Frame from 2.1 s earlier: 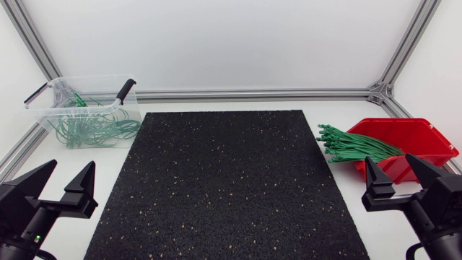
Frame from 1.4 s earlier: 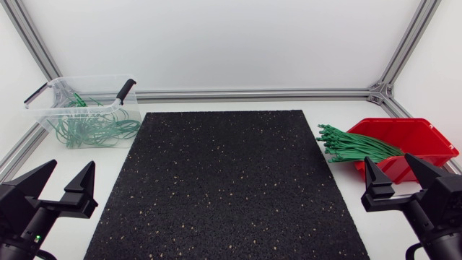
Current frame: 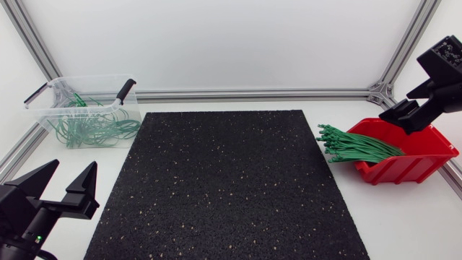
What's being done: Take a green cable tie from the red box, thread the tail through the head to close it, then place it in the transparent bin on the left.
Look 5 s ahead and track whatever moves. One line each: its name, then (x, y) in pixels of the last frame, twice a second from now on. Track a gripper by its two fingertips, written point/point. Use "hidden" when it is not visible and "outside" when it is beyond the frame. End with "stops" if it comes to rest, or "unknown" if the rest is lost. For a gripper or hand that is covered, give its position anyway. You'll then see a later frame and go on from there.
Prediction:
robot's right gripper: (376, 118)/(408, 95) (364, 143)/(376, 117) (361, 182)/(358, 152) (355, 177)/(352, 154) (348, 172)/(346, 155) (353, 188)/(350, 170) (364, 193)/(360, 174) (351, 190)/(347, 172) (350, 174)/(346, 157) (350, 191)/(346, 173) (364, 196)/(359, 176)

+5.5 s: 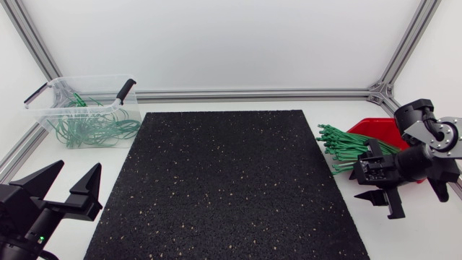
green cable tie: (367, 165) (368, 165) (368, 165) (368, 165) (369, 164) (374, 160) (386, 149) (389, 140) (335, 176) (290, 193) (264, 195)
robot's left gripper: (65, 162)/(105, 165) (66, 162)/(105, 165) (68, 162)/(107, 166) (68, 162)/(107, 166) (68, 162)/(107, 166) (68, 162)/(107, 166) (68, 162)/(107, 166) (66, 161)/(105, 164) (77, 166)/(111, 169) (100, 157)/(125, 158) (148, 150)/(160, 155)
robot's right gripper: (354, 199)/(349, 180) (348, 186)/(343, 168) (348, 181)/(344, 167) (350, 174)/(349, 167) (349, 175)/(348, 171) (349, 170)/(349, 170) (360, 136)/(360, 136) (351, 119)/(351, 118) (298, 154)/(298, 154) (257, 172)/(257, 172) (240, 166)/(240, 166)

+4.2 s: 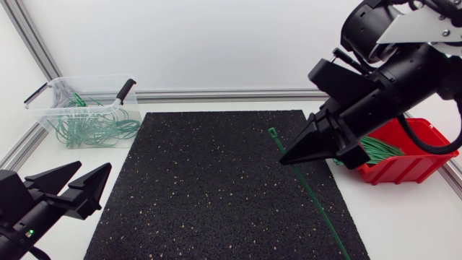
green cable tie: (310, 191) (277, 194) (258, 194) (251, 193) (253, 188) (256, 184) (255, 185) (254, 185) (253, 186) (251, 186) (247, 187)
robot's left gripper: (83, 162)/(114, 165) (116, 152)/(136, 154) (164, 144)/(168, 148) (198, 122)/(200, 115) (228, 131)/(236, 123) (240, 134)/(248, 128) (243, 135)/(248, 131) (244, 133)/(247, 130) stops
robot's right gripper: (278, 165)/(278, 165) (250, 173)/(250, 173) (235, 167)/(235, 167) (231, 169)/(231, 169) (231, 155)/(231, 155) (238, 145)/(238, 145) (237, 146)/(237, 146) (235, 147)/(235, 147) (233, 149)/(233, 149) (233, 150)/(233, 150) (230, 154)/(230, 154)

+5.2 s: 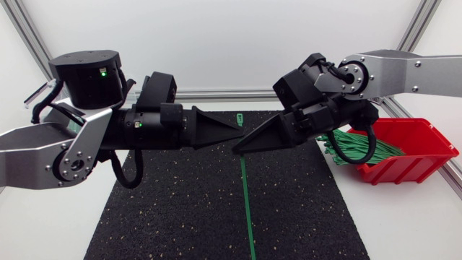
green cable tie: (245, 188) (228, 183) (210, 178) (208, 178) (203, 178) (196, 178) (197, 177) (198, 177) (198, 179) (200, 180) (202, 181)
robot's left gripper: (246, 132)/(246, 132) (220, 115)/(220, 115) (206, 110)/(206, 110) (205, 111)/(205, 111) (202, 116)/(202, 116) (195, 113)/(195, 113) (197, 108)/(197, 108) (199, 109)/(199, 108) (199, 110)/(199, 110) (200, 111)/(200, 111) (204, 114)/(204, 113)
robot's right gripper: (229, 155)/(229, 155) (237, 158)/(236, 155) (258, 173)/(267, 156) (260, 176)/(269, 146) (257, 161)/(269, 124) (246, 137)/(249, 97) (225, 166)/(216, 144) (208, 220)/(195, 214) (205, 239)/(197, 237) (203, 240)/(199, 240) (197, 234)/(196, 234)

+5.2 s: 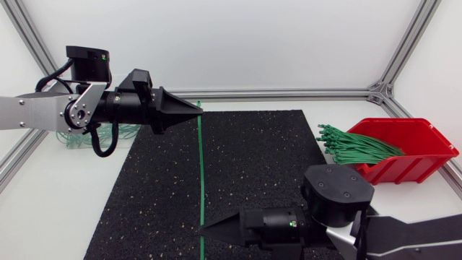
green cable tie: (202, 181) (201, 181) (201, 181) (204, 181) (206, 181) (205, 186) (206, 195) (206, 202) (213, 209) (222, 196) (231, 178)
robot's left gripper: (204, 114)/(204, 114) (204, 114)/(204, 114) (204, 114)/(204, 114) (204, 114)/(204, 114) (202, 109)/(202, 109) (204, 116)/(204, 116) (208, 125)/(208, 125) (215, 135)/(215, 135) (219, 157)/(219, 157) (219, 146)/(219, 147) (225, 144)/(225, 144)
robot's right gripper: (198, 230)/(197, 230) (201, 231)/(198, 229) (202, 242)/(199, 241) (201, 240)/(201, 240) (194, 216)/(194, 216) (199, 243)/(199, 243) outside outside (186, 243)/(186, 243) (199, 168)/(199, 168) (207, 144)/(207, 144)

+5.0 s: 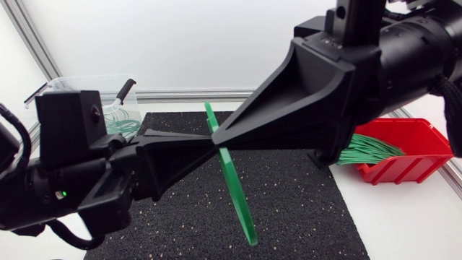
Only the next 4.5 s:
green cable tie: (231, 178) (232, 176) (236, 182) (240, 188) (238, 186) (236, 185) (237, 185) (239, 186) (241, 186) (245, 183)
robot's left gripper: (225, 144)/(225, 144) (224, 136)/(225, 136) (226, 137)/(226, 137) (232, 148)/(232, 148) (228, 141)/(228, 141) (230, 141)/(230, 141) (231, 143)/(231, 143) (229, 143)/(229, 143) (236, 148)/(236, 148) (240, 147)/(240, 148)
robot's right gripper: (207, 144)/(207, 144) (212, 153)/(212, 153) (215, 157)/(215, 157) (220, 156)/(220, 156) (220, 159)/(220, 159) (215, 162)/(215, 162) (217, 160)/(217, 160) (220, 157)/(220, 157) (221, 155)/(221, 155) (227, 151)/(227, 151)

